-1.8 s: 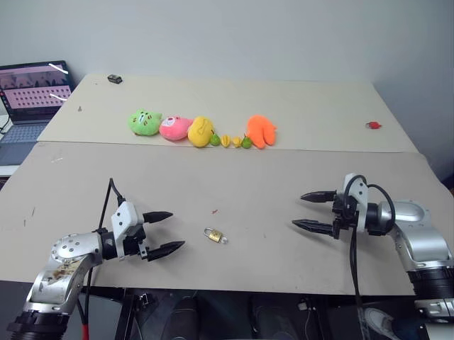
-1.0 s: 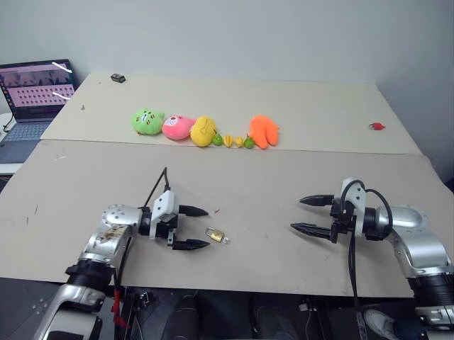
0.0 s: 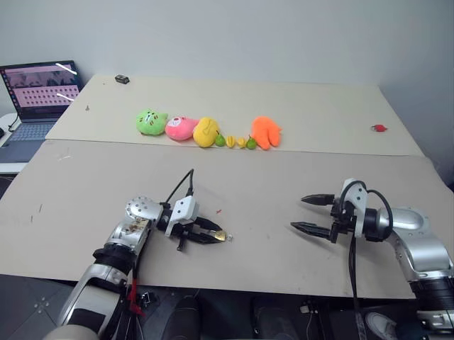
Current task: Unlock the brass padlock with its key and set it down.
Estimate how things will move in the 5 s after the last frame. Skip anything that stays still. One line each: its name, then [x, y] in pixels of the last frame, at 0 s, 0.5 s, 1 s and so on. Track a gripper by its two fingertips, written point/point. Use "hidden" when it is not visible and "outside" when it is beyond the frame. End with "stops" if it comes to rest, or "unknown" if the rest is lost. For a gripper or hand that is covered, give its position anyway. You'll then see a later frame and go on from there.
brass padlock: [218, 234] [224, 221] [229, 207] [233, 203] [237, 200] [239, 202] [240, 202] [240, 197] [241, 197] [241, 199] [242, 201]
small silver key: [229, 237] [235, 222] [241, 208] [245, 203] [249, 201] [251, 202] [252, 202] [253, 196] [253, 196] [253, 198] [254, 200]
left gripper: [223, 230]/[221, 241] [228, 216]/[227, 227] [234, 201]/[233, 213] [238, 197]/[237, 209] [242, 194]/[241, 207] [243, 195]/[243, 208] [245, 195]/[245, 208] [245, 190]/[245, 203] [245, 190]/[246, 202] [245, 192]/[246, 205] [246, 193]/[247, 206]
right gripper: [301, 200]/[290, 224] [282, 207]/[276, 221] [263, 214]/[261, 218] [252, 208]/[251, 210] [253, 198]/[250, 210] [258, 200]/[255, 214] [256, 204]/[254, 212] [262, 196]/[261, 204] [258, 200]/[256, 208] [255, 196]/[252, 205] [255, 196]/[251, 206]

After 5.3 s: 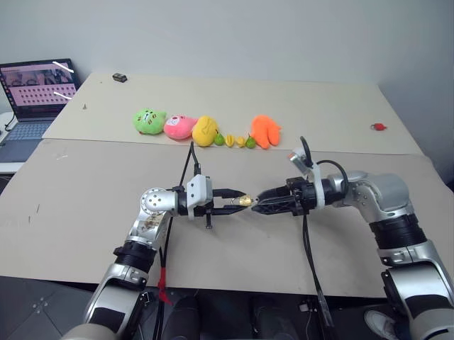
brass padlock: [243, 201] [243, 200] [237, 198] [233, 192] [225, 192] [229, 194] [225, 197] [226, 197] [227, 197] [228, 195] [225, 192]
small silver key: [255, 200] [255, 200] [248, 195] [245, 190] [237, 190] [240, 193] [236, 196] [238, 196] [239, 195] [239, 193] [237, 191]
left gripper: [247, 194]/[247, 207] [247, 194]/[248, 206] [239, 194]/[242, 201] [237, 191]/[240, 195] [229, 190]/[232, 196] [232, 192]/[235, 198] [228, 194]/[231, 200] [229, 194]/[232, 200] [231, 194]/[233, 200] [231, 192]/[234, 198] [229, 190]/[232, 195]
right gripper: [256, 198]/[251, 208] [257, 198]/[252, 208] [270, 174]/[265, 196] [246, 164]/[245, 191] [241, 177]/[244, 201] [234, 176]/[238, 198] [237, 170]/[241, 194] [236, 171]/[240, 195] [234, 174]/[239, 197] [234, 179]/[237, 197] [233, 188]/[233, 192]

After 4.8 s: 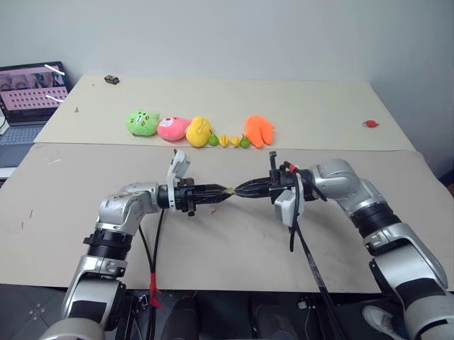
brass padlock: [225, 191] [226, 193] [226, 194] [226, 194] [225, 195] [224, 193] [226, 193] [234, 205] [235, 209] [227, 202] [224, 194]
small silver key: [237, 191] [237, 191] [238, 191] [238, 192] [236, 193] [236, 191] [238, 191] [245, 204] [246, 207] [239, 199] [235, 192]
left gripper: [228, 189]/[231, 195] [229, 191]/[232, 196] [229, 191]/[232, 198] [229, 191]/[232, 198] [228, 192]/[231, 198] [227, 190]/[231, 196] [229, 191]/[232, 197] [237, 201]/[239, 208] [238, 205]/[240, 213] [230, 199]/[233, 206] [227, 192]/[229, 198]
right gripper: [234, 189]/[234, 193] [231, 187]/[231, 191] [233, 182]/[238, 203] [230, 176]/[236, 195] [228, 177]/[233, 195] [233, 188]/[233, 191] [234, 188]/[235, 192] [243, 202]/[244, 206] [244, 206]/[245, 211] [234, 197]/[237, 209] [223, 185]/[229, 201]

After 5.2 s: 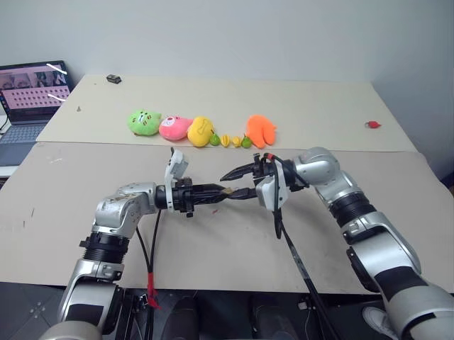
brass padlock: [223, 191] [223, 190] [223, 190] [230, 184] [240, 174] [240, 174] [233, 169] [230, 160] [225, 164] [219, 181] [213, 198]
small silver key: [235, 189] [235, 188] [235, 188] [241, 183] [252, 173] [253, 173] [245, 168] [243, 156] [238, 160] [231, 177] [224, 194]
left gripper: [226, 188]/[229, 195] [225, 187]/[228, 194] [225, 187]/[228, 194] [220, 184]/[226, 193] [211, 178]/[222, 192] [220, 174]/[221, 176] [229, 164]/[230, 166] [229, 165]/[230, 167] [219, 170]/[219, 172] [200, 177]/[200, 179] [181, 184]/[182, 186]
right gripper: [219, 180]/[226, 196] [222, 186]/[225, 194] [222, 187]/[225, 194] [229, 180]/[231, 188] [241, 169]/[241, 177] [242, 169]/[242, 177] [233, 164]/[234, 172] [231, 153]/[232, 162] [226, 156]/[227, 165] [220, 174]/[221, 182] [214, 191]/[215, 199]

